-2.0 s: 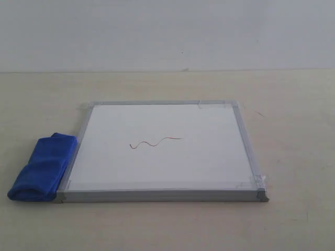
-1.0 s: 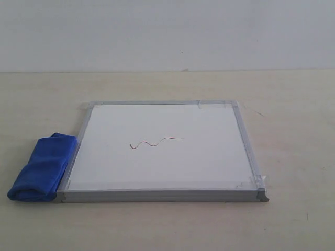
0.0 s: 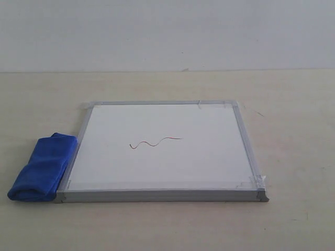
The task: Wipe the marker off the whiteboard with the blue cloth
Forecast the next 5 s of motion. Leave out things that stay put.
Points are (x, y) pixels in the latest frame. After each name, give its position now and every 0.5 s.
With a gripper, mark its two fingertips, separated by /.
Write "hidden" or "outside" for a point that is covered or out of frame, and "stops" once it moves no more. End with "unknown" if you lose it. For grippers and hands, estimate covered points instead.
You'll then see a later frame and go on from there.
blue cloth: (44, 168) (44, 168) (44, 168) (44, 168) (44, 168) (44, 168) (44, 168) (44, 159) (54, 123) (100, 134) (120, 146)
robot's left gripper: outside outside outside/(4, 106) (2, 156)/(51, 155) (14, 156)/(60, 153) (21, 169)/(66, 168) (25, 169)/(68, 170) (43, 171)/(51, 171) (46, 111)/(54, 110) (101, 142)/(107, 144) (140, 152)/(146, 155)

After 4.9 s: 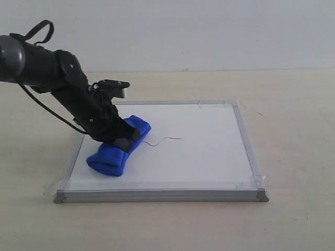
blue cloth: (119, 146) (126, 145) (118, 136) (113, 137) (144, 137) (150, 140) (168, 142) (186, 144) (172, 136) (164, 133) (198, 149)
robot's left gripper: (126, 150)/(132, 152) (124, 147)/(131, 149) (146, 157)/(151, 161) (119, 137)/(125, 140) (144, 136)/(150, 140) (156, 140)/(162, 143) (170, 131)/(176, 134) (173, 134)/(179, 137) (166, 131)/(172, 134) (194, 143)/(200, 145) (217, 162)/(223, 165)

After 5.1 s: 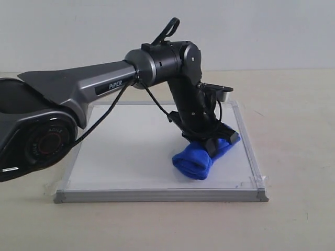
blue cloth: (205, 153) (173, 144) (132, 149) (103, 149) (215, 115) (254, 120) (256, 121) (260, 127) (263, 132) (265, 136) (273, 138)
robot's left gripper: (206, 155)/(213, 158) (178, 142)/(184, 144) (130, 151)/(137, 153) (101, 156)/(108, 157) (220, 114)/(228, 113) (258, 116)/(265, 112) (261, 122)/(268, 118) (267, 125)/(274, 121) (268, 134)/(275, 130) (261, 135)/(286, 123) (269, 139)/(296, 125)

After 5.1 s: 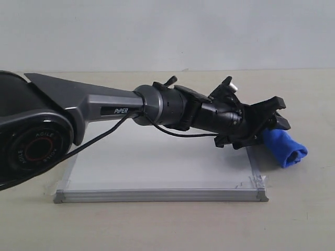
blue cloth: (275, 139) (271, 140) (268, 141) stops
robot's left gripper: (271, 140)/(297, 125) (265, 125)/(267, 124) (169, 120)/(171, 120) (116, 160)/(118, 160) (86, 119)/(89, 119) outside outside outside outside outside outside

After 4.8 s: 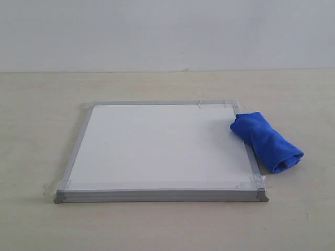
robot's right gripper: outside outside outside outside (331, 38)/(331, 38) (301, 85)/(308, 83) (275, 122)/(309, 107) (267, 142)/(297, 126) (279, 135)/(282, 134) (279, 132)/(282, 132) (287, 132)/(291, 132)

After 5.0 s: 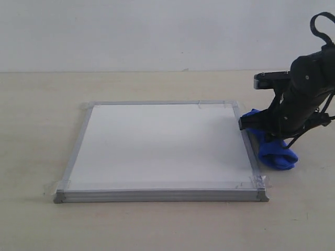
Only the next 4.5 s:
robot's right gripper: (288, 132)/(292, 132) (282, 116)/(306, 116) (287, 128)/(287, 128) (299, 113)/(299, 113) (290, 101)/(290, 101) (301, 135)/(301, 135) outside outside outside outside

